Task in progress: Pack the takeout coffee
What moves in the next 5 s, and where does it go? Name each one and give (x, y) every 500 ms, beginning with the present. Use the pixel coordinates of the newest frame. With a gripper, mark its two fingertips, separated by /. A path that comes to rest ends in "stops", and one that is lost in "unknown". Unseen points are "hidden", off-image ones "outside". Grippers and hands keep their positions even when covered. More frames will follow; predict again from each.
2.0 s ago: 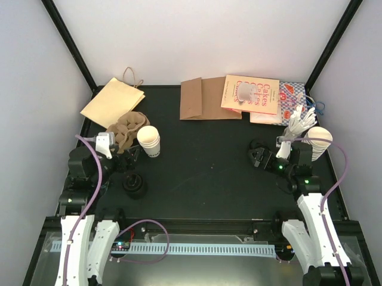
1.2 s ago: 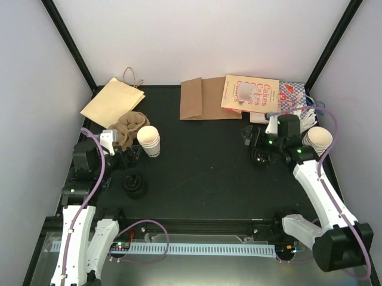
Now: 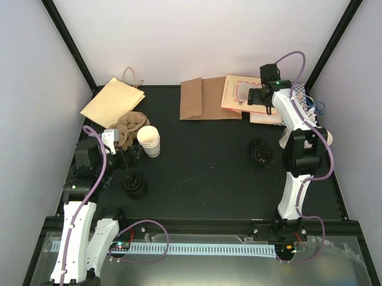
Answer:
paper bag with pink Cakes print: (250, 95) (250, 95) (250, 95) (247, 94) (243, 94) (239, 94) stops
robot's right gripper: (253, 100)/(274, 102) (262, 95)/(281, 99) (263, 102)/(281, 107) (259, 106)/(273, 110) (259, 101)/(267, 104) (257, 97)/(257, 97) (246, 89)/(246, 89) (242, 98)/(251, 98) (256, 98)/(267, 100) (257, 98)/(268, 101) (258, 101)/(269, 105)

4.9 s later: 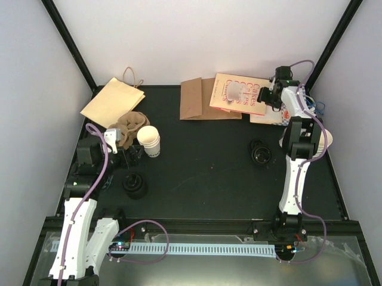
paper bag with pink Cakes print: (239, 94) (239, 95) (225, 94) (220, 96) (220, 98) (221, 98) (221, 98) (219, 97) (216, 97) (217, 98) (221, 103)
robot's right gripper: (258, 100)/(269, 104) (255, 105)/(265, 109) (252, 105)/(252, 105) (237, 93)/(237, 93) (234, 108)/(241, 108) (246, 110)/(253, 112) (243, 110)/(249, 114) (240, 109)/(246, 114) (238, 106)/(241, 109) (240, 102)/(240, 102) (236, 105)/(236, 105)

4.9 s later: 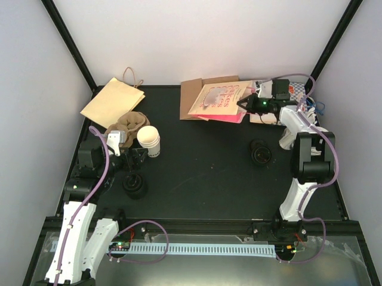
paper bag with pink Cakes print: (221, 101) (220, 111) (215, 126) (216, 131) (218, 135) (219, 135) (219, 136) (217, 136) (216, 136) (220, 138) (223, 143)
robot's left gripper: (129, 149)/(148, 150) (129, 149)/(148, 150) (135, 148)/(153, 151) (162, 145)/(180, 155) (189, 149)/(205, 168) (195, 153)/(207, 177) (203, 156)/(210, 177) (207, 149)/(215, 168) (212, 146)/(220, 160) (217, 150)/(218, 150) (215, 149)/(215, 150)
robot's right gripper: (238, 103)/(238, 103) (229, 113)/(229, 113) (224, 127)/(224, 127) (226, 133)/(226, 133) (225, 137)/(225, 137) (226, 138)/(226, 138) (226, 139)/(226, 139) (225, 140)/(225, 140) (224, 140)/(224, 140) (223, 139)/(223, 139) (226, 131)/(234, 130)

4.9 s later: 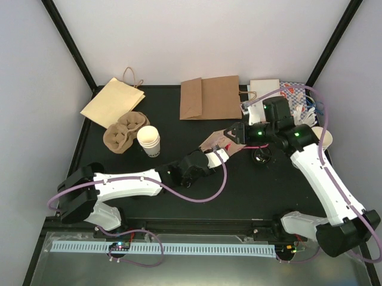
paper bag with pink Cakes print: (223, 144) (224, 142) (223, 143) (220, 146) (218, 148) (219, 149) (219, 150) (218, 152) (217, 154) (216, 153) (214, 152)
robot's left gripper: (216, 149)/(216, 149) (212, 150)/(212, 150) (204, 152)/(204, 152) (201, 154)/(201, 154) (200, 155)/(200, 156) (201, 156)/(201, 156) (201, 157)/(201, 157) (201, 157)/(201, 157) (199, 156)/(205, 162) (191, 143)/(210, 162) (206, 141)/(224, 158)
robot's right gripper: (225, 133)/(232, 132) (244, 130)/(254, 129) (259, 136)/(272, 136) (252, 146)/(267, 151) (259, 150)/(273, 158) (251, 159)/(264, 167) (260, 148)/(272, 157) (248, 154)/(258, 162) (247, 160)/(247, 160) (242, 150)/(242, 150) (241, 149)/(241, 149)

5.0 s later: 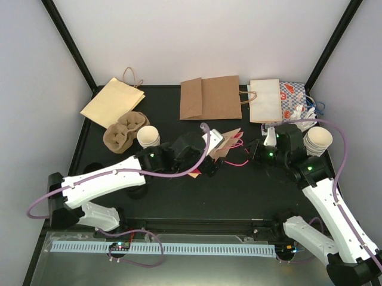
paper bag with pink Cakes print: (214, 153) (211, 150) (209, 147) (207, 145) (204, 150) (203, 154) (204, 153) (205, 153) (204, 155) stops
robot's left gripper: (207, 141)/(225, 158) (207, 142)/(220, 152) (206, 140)/(206, 140) (192, 132)/(192, 132) (193, 146)/(193, 146) (197, 149)/(197, 149) (198, 149)/(198, 149) stops
robot's right gripper: (241, 149)/(241, 149) (241, 147)/(241, 147) (243, 150)/(243, 151) (245, 163)/(245, 164) (237, 165)/(244, 166) (242, 149)/(251, 149) (242, 138)/(242, 138) (224, 136)/(224, 136) (223, 154)/(223, 154) (229, 160)/(229, 160) (227, 157)/(227, 157)

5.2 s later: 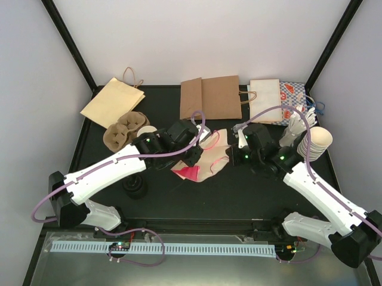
paper bag with pink Cakes print: (202, 155) (199, 149) (201, 143) (202, 142) (203, 141) (203, 141) (203, 142) (200, 140) (195, 141) (188, 140) (183, 141)
robot's left gripper: (199, 150)/(199, 150) (193, 144)/(193, 144) (190, 140)/(190, 140) (191, 141)/(191, 141) (192, 141)/(192, 141) (192, 140)/(192, 140) (192, 141)/(192, 141) (182, 135)/(182, 135) (170, 132)/(170, 132) (165, 134)/(165, 134) (171, 138)/(171, 138)
robot's right gripper: (227, 151)/(227, 151) (240, 133)/(245, 133) (229, 153)/(249, 156) (221, 154)/(237, 156) (221, 153)/(230, 154) (218, 153)/(225, 155) (217, 154)/(219, 154) (221, 156)/(221, 156) (224, 159)/(224, 159) (230, 161)/(231, 161) (223, 159)/(226, 159)

